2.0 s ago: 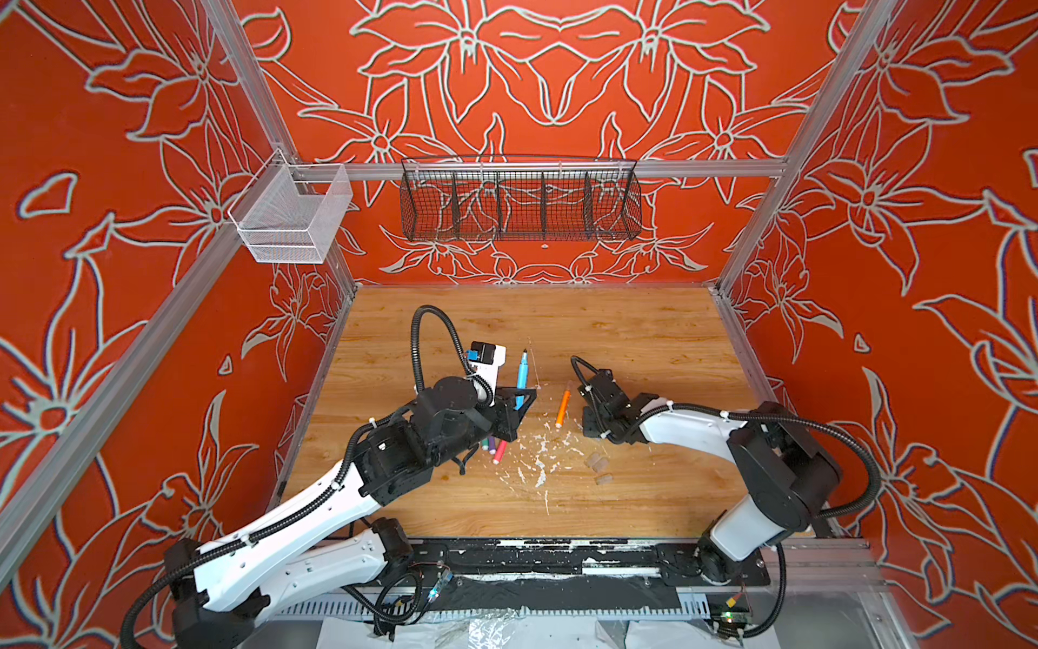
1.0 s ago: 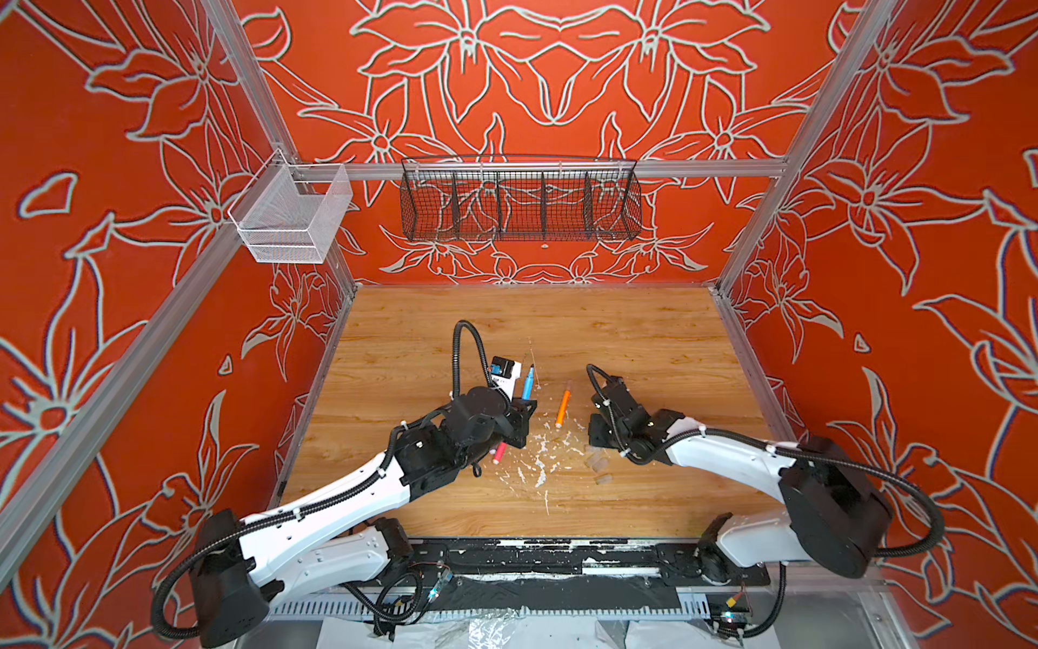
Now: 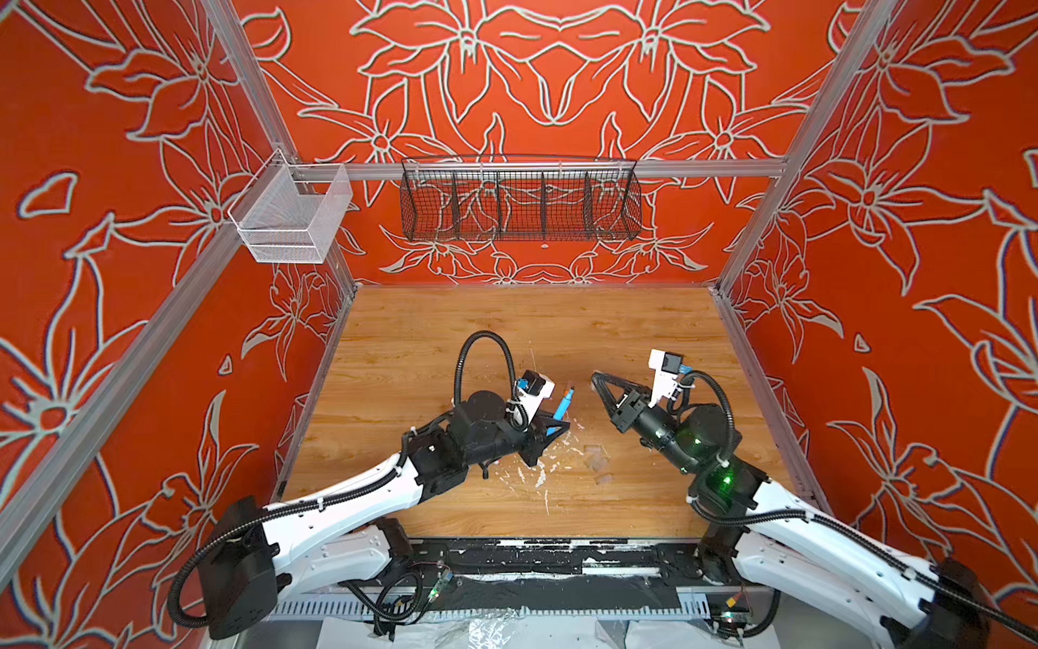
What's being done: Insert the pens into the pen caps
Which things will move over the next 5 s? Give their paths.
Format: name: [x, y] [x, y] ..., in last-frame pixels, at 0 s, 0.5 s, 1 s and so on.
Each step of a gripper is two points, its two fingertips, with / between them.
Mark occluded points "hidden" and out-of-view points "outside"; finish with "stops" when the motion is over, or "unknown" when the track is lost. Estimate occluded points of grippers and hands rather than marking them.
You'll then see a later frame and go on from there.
clear pen cap: [595, 375] [587, 372] [583, 374] [581, 378] [579, 378] [575, 377] [577, 374] [575, 372] [569, 371] [562, 375] [560, 379]
right gripper: [592, 378]/[599, 373] [584, 375]/[590, 370] [580, 377]/[586, 371] [577, 381]/[584, 375] [576, 381]/[582, 375] [572, 378]/[579, 374] [573, 376]/[580, 371] [571, 374]/[578, 369] [566, 373]/[573, 368] [559, 377]/[566, 372] [557, 380]/[563, 375]

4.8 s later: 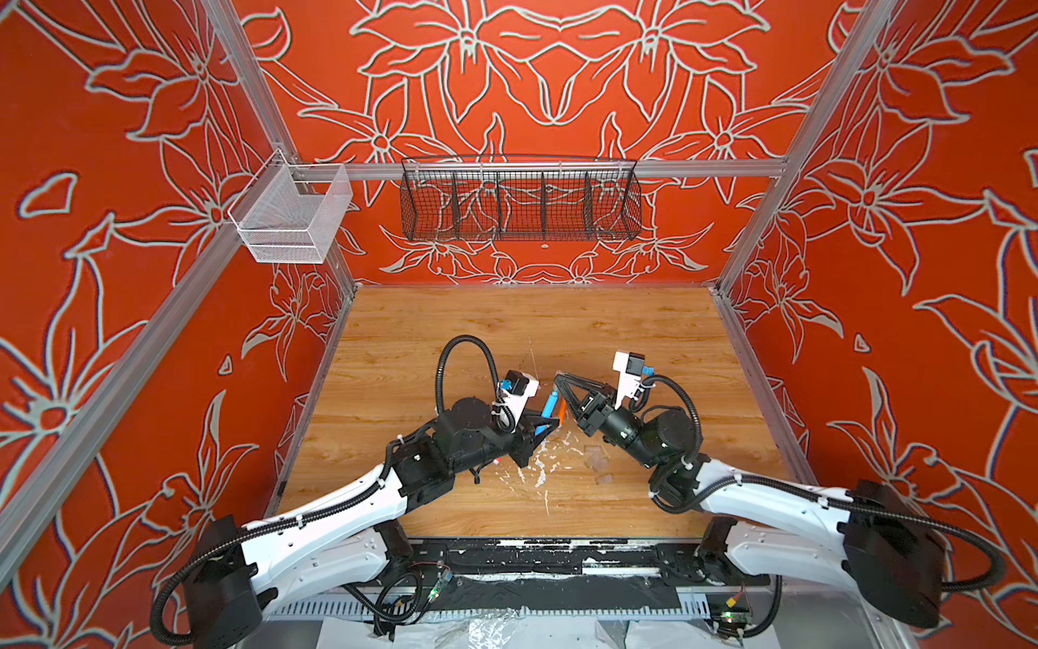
blue pen: [548, 409] [548, 409] [546, 405] [542, 423] [542, 427] [542, 427] [542, 420] [540, 413] [537, 410] [533, 408] [525, 399]
clear pen cap: [560, 378] [561, 380] [558, 378] [555, 399] [551, 404] [551, 404] [552, 396] [552, 389] [549, 386] [545, 384] [536, 375]
left gripper: [540, 415]/[560, 422] [541, 414]/[561, 421] [540, 410]/[559, 415] [535, 428]/[553, 433] [535, 432]/[553, 436] [535, 432]/[553, 436] [535, 423]/[553, 427] [534, 417]/[552, 421] [530, 414]/[549, 419] [526, 412]/[545, 417] [518, 404]/[537, 408]
right gripper: [556, 380]/[563, 375] [557, 381]/[564, 376] [563, 400]/[573, 390] [566, 406]/[581, 391] [547, 402]/[560, 389] [545, 401]/[553, 394] [546, 393]/[554, 386] [546, 386]/[553, 380] [544, 382]/[550, 377] [540, 381]/[547, 376] [535, 393]/[544, 386]

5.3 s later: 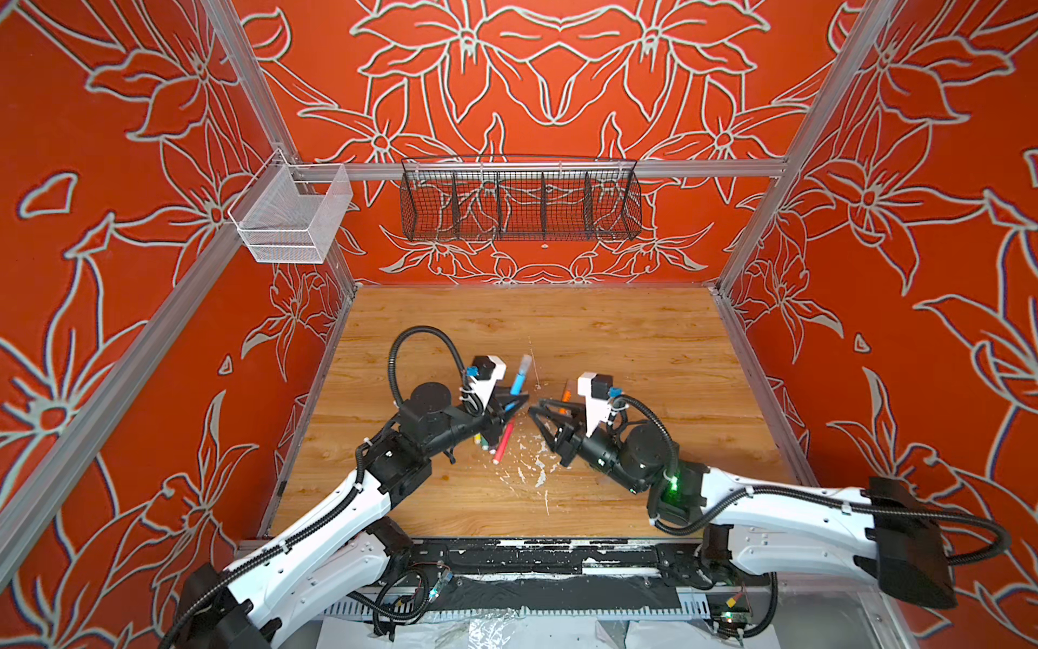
blue pen: [516, 388] [518, 399] [537, 402] hidden hidden hidden [556, 410] stops
clear pen cap: [525, 363] [521, 377] [541, 382] hidden hidden hidden hidden [563, 391] stops
left gripper: [509, 394]/[529, 398] [511, 407]/[528, 410] [530, 409]/[543, 414] [541, 409]/[553, 413] [547, 413]/[559, 415] [551, 413]/[567, 415] [533, 419]/[550, 421] [506, 439]/[521, 443] [495, 456]/[511, 460] stops
right gripper: [529, 412]/[542, 402] [591, 398]/[619, 389] [644, 390]/[669, 390] [657, 391]/[679, 394] [652, 393]/[674, 396] [649, 394]/[670, 398] stops

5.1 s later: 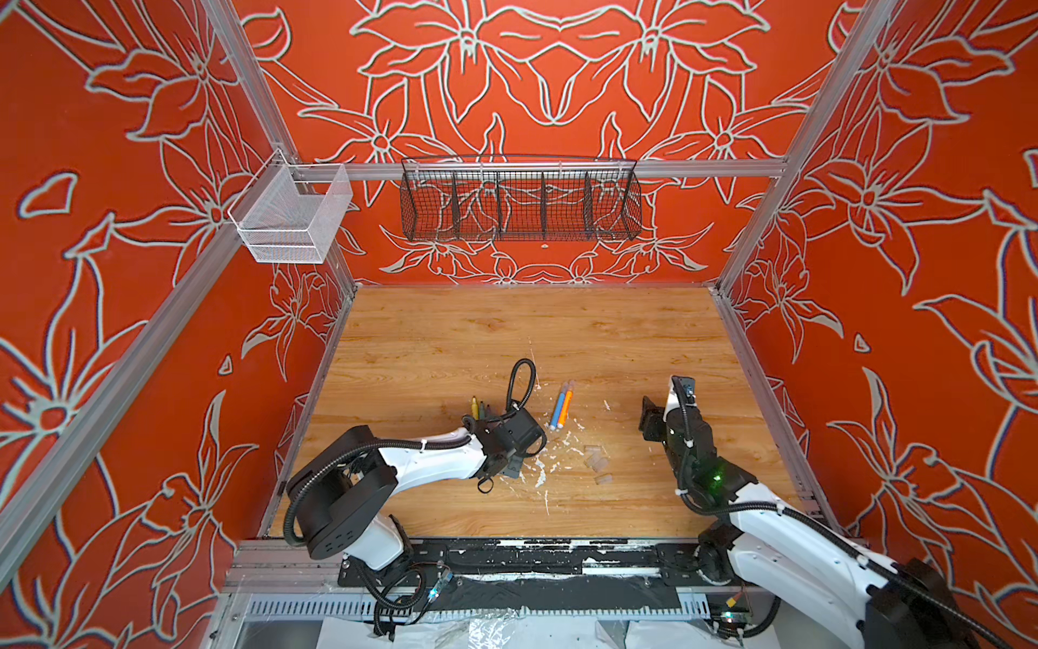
left gripper: [498, 449]/[509, 454] [506, 445]/[516, 449] [519, 425]/[530, 428] [525, 428]/[538, 433] [526, 430]/[539, 436] [527, 429]/[540, 435] [524, 422]/[539, 428] [521, 415]/[539, 420] [511, 415]/[529, 419] stops
right gripper: [644, 398]/[665, 399] [643, 398]/[664, 399] [609, 403]/[622, 402] [557, 405]/[566, 400] [541, 402]/[550, 397] [537, 400]/[547, 395] [546, 402]/[555, 398] [555, 405]/[563, 400] [586, 438]/[595, 432] [589, 461]/[596, 452] [584, 460]/[591, 452]

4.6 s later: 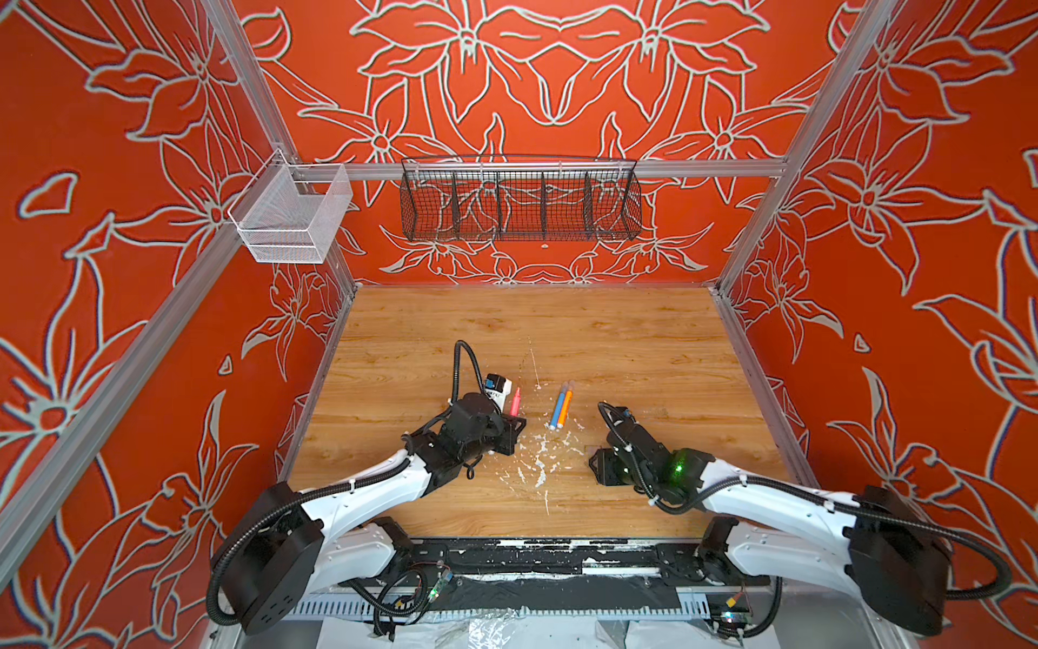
pink pen: [514, 407] [511, 410] [509, 410] [508, 409] [504, 410] [500, 413] [508, 420] [521, 431] [537, 439] [545, 439] [547, 436]
clear pen cap: hidden hidden hidden hidden hidden hidden hidden [586, 393] [582, 390] [570, 391] [560, 395]
left gripper: [508, 417]/[525, 420] [504, 419]/[524, 423] [503, 419]/[521, 423] [501, 417]/[521, 422] [499, 418]/[517, 423] [495, 421]/[514, 425] [503, 426]/[523, 431] [516, 435]/[537, 440] [532, 445]/[553, 449] [540, 445]/[561, 450] [542, 443]/[563, 448]
right gripper: [589, 464]/[595, 454] [582, 459]/[590, 451] [577, 458]/[587, 449] [575, 453]/[584, 448] [575, 451]/[583, 448] [576, 451]/[582, 448] [580, 428]/[584, 423] [582, 403]/[587, 398] [578, 391]/[585, 386] [567, 392]/[573, 387] [557, 395]/[563, 390]

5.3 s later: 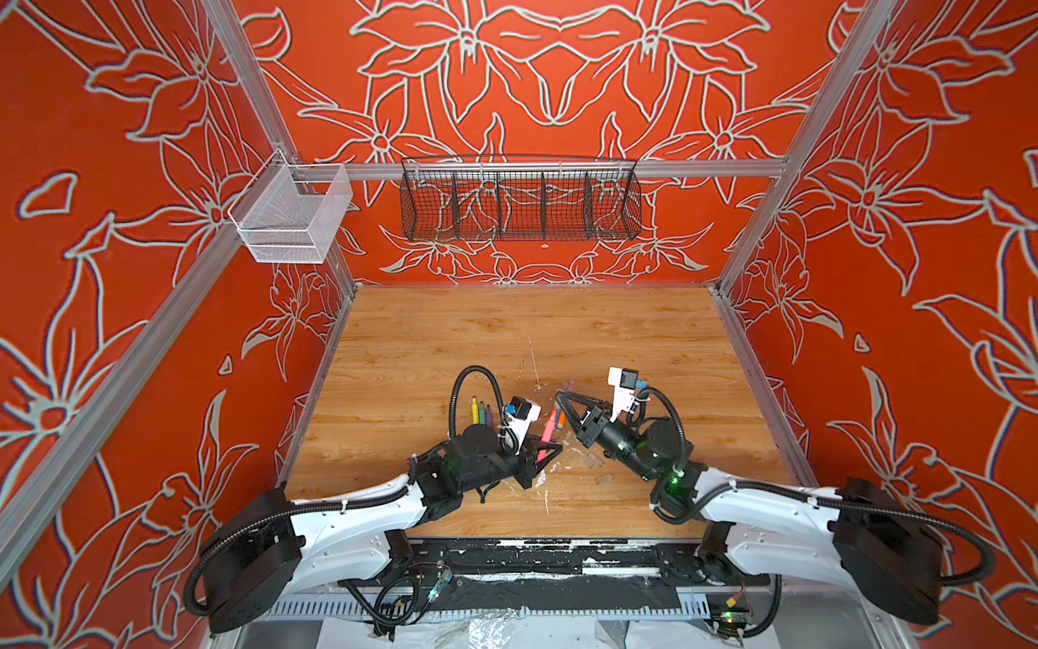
right gripper: [555, 396]/[561, 391] [550, 401]/[556, 396] [551, 399]/[558, 394] [553, 402]/[559, 397] [569, 407]/[581, 398] [578, 409]/[593, 398] [573, 407]/[588, 395] [568, 404]/[584, 391] [566, 404]/[581, 390] [560, 407]/[574, 394] [548, 409]/[561, 398]

